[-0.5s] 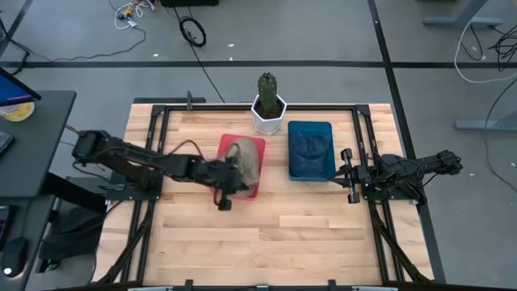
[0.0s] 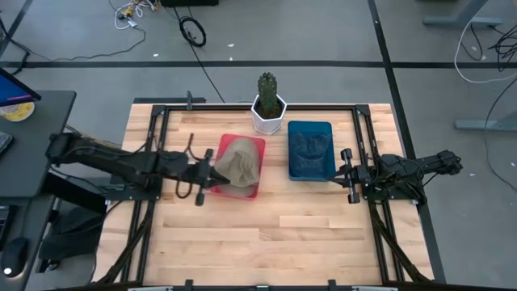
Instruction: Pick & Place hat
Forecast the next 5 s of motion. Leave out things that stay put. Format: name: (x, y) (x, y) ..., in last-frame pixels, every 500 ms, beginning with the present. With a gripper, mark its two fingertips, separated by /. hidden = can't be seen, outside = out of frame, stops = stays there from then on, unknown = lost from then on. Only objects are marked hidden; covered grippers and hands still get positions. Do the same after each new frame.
robot's left gripper: (232, 182)/(231, 183) (213, 172)/(213, 174) (194, 168)/(194, 169) (191, 170)/(191, 171) (196, 172)/(196, 173) (202, 176)/(202, 177) (202, 175)/(201, 177) (201, 175)/(201, 176) (201, 175)/(201, 176) (201, 185)/(200, 186) (200, 189)/(199, 190)

